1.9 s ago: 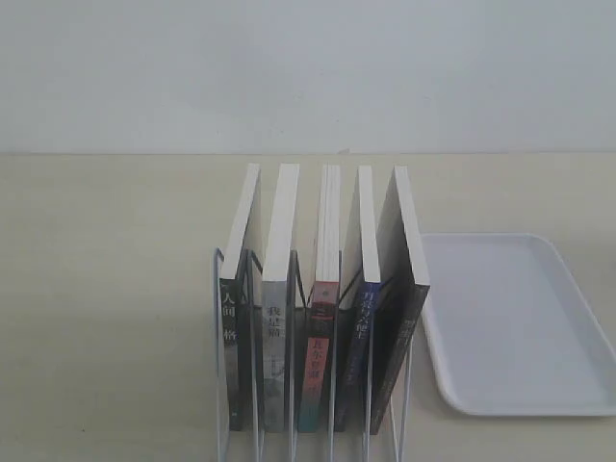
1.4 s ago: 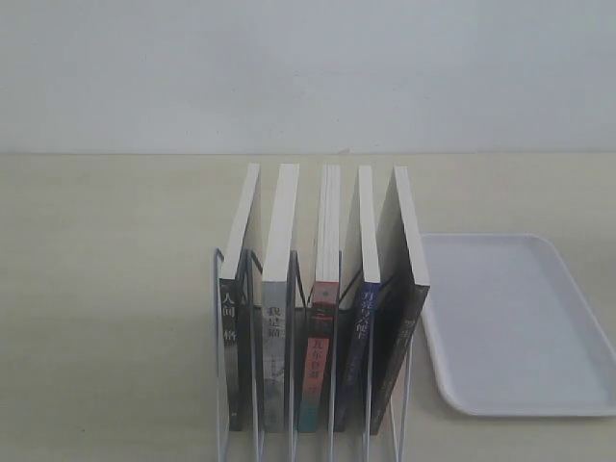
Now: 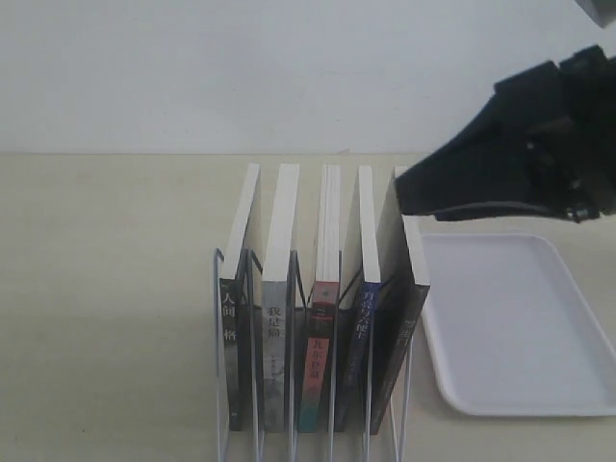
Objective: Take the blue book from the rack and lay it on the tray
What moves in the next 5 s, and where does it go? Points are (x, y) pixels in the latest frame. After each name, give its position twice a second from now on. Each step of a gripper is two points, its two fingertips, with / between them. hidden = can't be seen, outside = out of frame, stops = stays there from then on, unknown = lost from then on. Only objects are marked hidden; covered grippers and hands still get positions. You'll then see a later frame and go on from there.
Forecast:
dark brown book: (398, 292) (398, 292) (398, 292) (401, 291) (403, 290) (403, 281) (406, 307) (406, 314) stops
robot's right gripper: (388, 223)/(427, 230) (423, 231)/(476, 231) (395, 275)/(446, 274) (391, 276)/(433, 275) (407, 271)/(421, 271) (403, 237)/(418, 237) (380, 235)/(437, 237) (363, 150)/(428, 159) (189, 92)/(276, 115) (214, 199)/(284, 201) (245, 225)/(309, 224)

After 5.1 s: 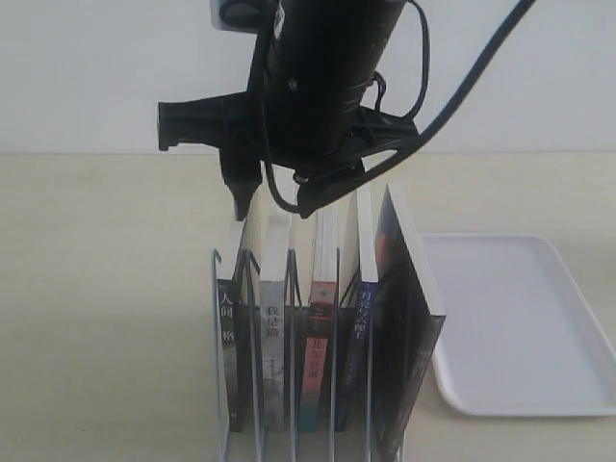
blue book: (360, 292) (361, 292) (364, 292) (363, 292) (342, 291) (333, 291) (335, 290) (342, 289) (350, 287) stops
dark brown book: (406, 314) (407, 314) (411, 314) (412, 314) (398, 313) (391, 312) (391, 312) (395, 311) (400, 311) stops
grey and white book: (275, 294) (277, 293) (283, 293) (286, 286) (271, 253) (260, 257) (260, 265) (266, 276) (271, 287) stops
red and teal book: (321, 295) (323, 295) (326, 295) (326, 295) (304, 294) (301, 294) (303, 293) (308, 292) (314, 292) stops
thin black-spined book: (237, 293) (238, 293) (240, 293) (241, 293) (230, 295) (219, 302) (219, 305) (224, 305) (229, 304) stops
wire book rack: (312, 358) (313, 358) (315, 357) (316, 356) (307, 356) (298, 356) (297, 356) (301, 355) (306, 354) stops
robot's right gripper: (247, 234)/(309, 232) (263, 246)/(323, 241) (283, 257)/(308, 254) (280, 249)/(305, 247) (263, 192)/(289, 191) (251, 193)/(278, 192) (259, 227)/(286, 226) (225, 220)/(310, 217) (266, 151)/(317, 151) (311, 191)/(361, 181) (359, 210)/(407, 201)

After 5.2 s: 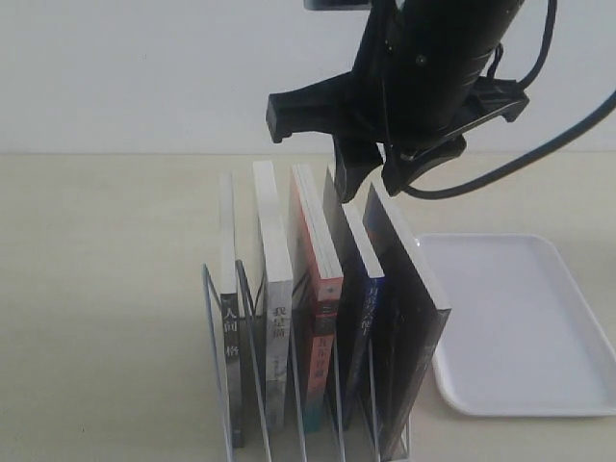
blue book: (352, 287) (352, 287) (352, 287) (353, 287) (364, 240) (374, 163) (463, 56) (556, 31) (580, 68) (579, 100) (578, 133)
robot's right gripper: (345, 217)/(394, 211) (338, 246)/(385, 239) (338, 258)/(385, 251) (344, 275)/(375, 269) (351, 255)/(365, 252) (374, 141)/(391, 139) outside outside outside outside outside

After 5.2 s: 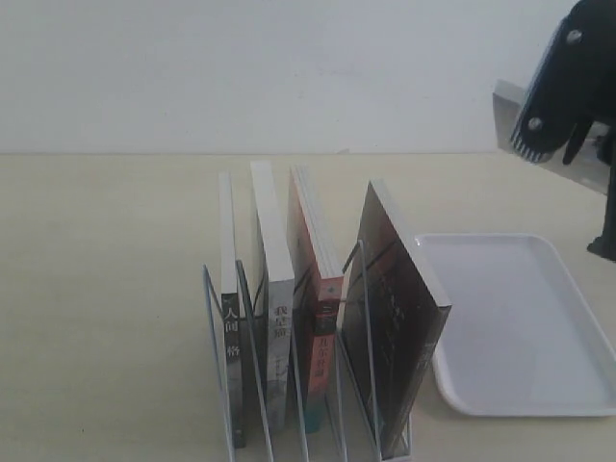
blue book: (577, 146) (533, 198) (518, 234) (517, 246) (502, 276) (487, 302) (478, 317) stops
robot's right gripper: (614, 165)/outside (570, 226)/(572, 210) (554, 261)/(554, 245) (549, 260)/(550, 244) (551, 271)/(552, 235) (567, 294)/(569, 211) outside (614, 180)/(614, 180) outside outside outside

